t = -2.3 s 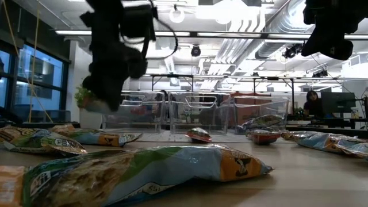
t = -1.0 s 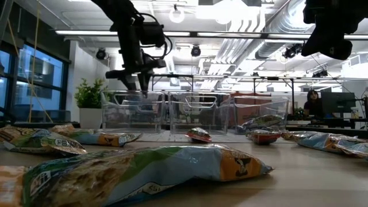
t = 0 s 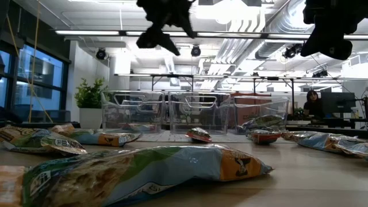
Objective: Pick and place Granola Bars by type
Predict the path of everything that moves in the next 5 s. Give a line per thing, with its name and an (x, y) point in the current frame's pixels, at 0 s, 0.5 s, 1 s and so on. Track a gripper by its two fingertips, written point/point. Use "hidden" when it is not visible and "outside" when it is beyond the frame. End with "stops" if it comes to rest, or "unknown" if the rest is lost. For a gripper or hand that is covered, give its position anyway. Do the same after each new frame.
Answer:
red and blue granola bar: (198, 136) (198, 136) (198, 136) (198, 136) (191, 135) (193, 135) (192, 135) (193, 135) (195, 135) (197, 135) (197, 91)
robot's left gripper: (178, 57)/(191, 43) (180, 105)/(197, 97) (190, 112)/(208, 104) (195, 119)/(216, 110) (192, 129)/(214, 121) (198, 107)/(219, 100) (186, 129)/(209, 125) (181, 131)/(200, 129) (192, 137)/(209, 135) (191, 143)/(205, 141) (200, 109)/(205, 108)
robot's right gripper: (302, 54)/(302, 54) (301, 54)/(301, 54) (305, 54)/(305, 54) (315, 49)/(315, 49) stops

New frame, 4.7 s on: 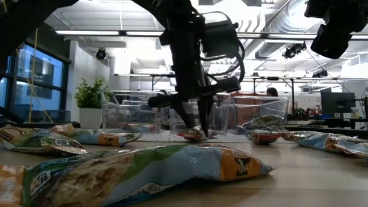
red and blue granola bar: (197, 135) (197, 62) (158, 78) (147, 107) (149, 125) stops
robot's left gripper: (193, 143)/(200, 142) (198, 67)/(202, 66) (153, 74)/(156, 75) (149, 90)/(156, 91) (160, 83)/(173, 82) (213, 78)/(230, 69) (235, 109)/(254, 99) (241, 124)/(261, 114) (246, 119)/(266, 108) (155, 32)/(170, 29) (79, 49)/(95, 45)

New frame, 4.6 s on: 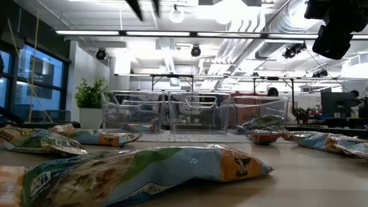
red-ended granola bar: (263, 137) (263, 137) (263, 137) (263, 137) (263, 137) (263, 137) (259, 137) (254, 136) (206, 77) (168, 52) (144, 89)
robot's left gripper: (144, 24)/(159, 20) (78, 56)/(93, 48) (78, 66)/(87, 49) (75, 63)/(82, 45) (69, 65)/(75, 48) (60, 58)/(63, 41) stops
robot's right gripper: (316, 50)/(316, 50) (315, 49)/(315, 49) (276, 56)/(276, 56) (262, 88)/(270, 92) (256, 110)/(273, 119) (253, 125)/(270, 133) (233, 133)/(250, 140) (242, 136)/(250, 140) (200, 61)/(203, 64) (161, 47)/(163, 49) (143, 74)/(147, 78)

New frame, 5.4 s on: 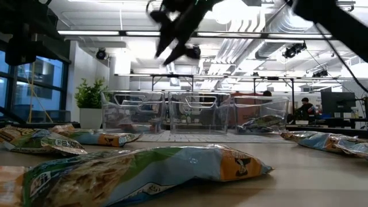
red and blue granola bar: (300, 136) (300, 136) (300, 136) (302, 135) (295, 135) (291, 136) (292, 136) (293, 136) (287, 133) (229, 71) (173, 46)
robot's right gripper: (157, 55)/(164, 62) (235, 33)/(243, 36) (293, 99)/(305, 102) (300, 129)/(312, 133) (279, 111)/(294, 118) (293, 118)/(306, 122) (291, 132)/(303, 135) (286, 139)/(299, 142) (288, 139)/(295, 141) (223, 70)/(227, 74) (166, 43)/(169, 47)

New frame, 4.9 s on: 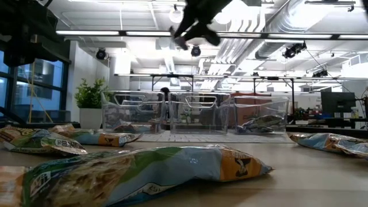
red and blue granola bar: (179, 39) (149, 75) (136, 125) stops
blue and orange granola bar: (324, 142) (324, 142) (324, 142) (324, 142) (324, 142) (324, 142) (324, 142) (323, 141) (321, 140) (327, 139) (289, 113)
robot's right gripper: (174, 37)/(177, 41) (145, 71)/(148, 73) (143, 69)/(150, 76) (174, 11)/(179, 24) (237, 1)/(247, 12) (294, 85)/(311, 87) (312, 109)/(332, 116) (309, 130)/(330, 136) (308, 138)/(328, 145) (313, 143)/(333, 149) (291, 127)/(298, 131)

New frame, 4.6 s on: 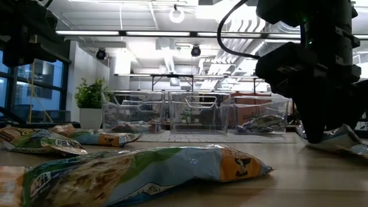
blue and orange granola bar: (328, 139) (279, 106) (229, 73) (203, 77) (194, 104) (186, 126) stops
robot's right gripper: (313, 144)/(332, 149) (267, 109)/(273, 113) (207, 50)/(209, 53) (198, 74)/(201, 76) (195, 82)/(200, 86) (173, 33)/(177, 44) (150, 17)/(154, 31) (122, 50)/(128, 60) (111, 76)/(118, 88) (93, 74)/(103, 89) (90, 102)/(103, 114)

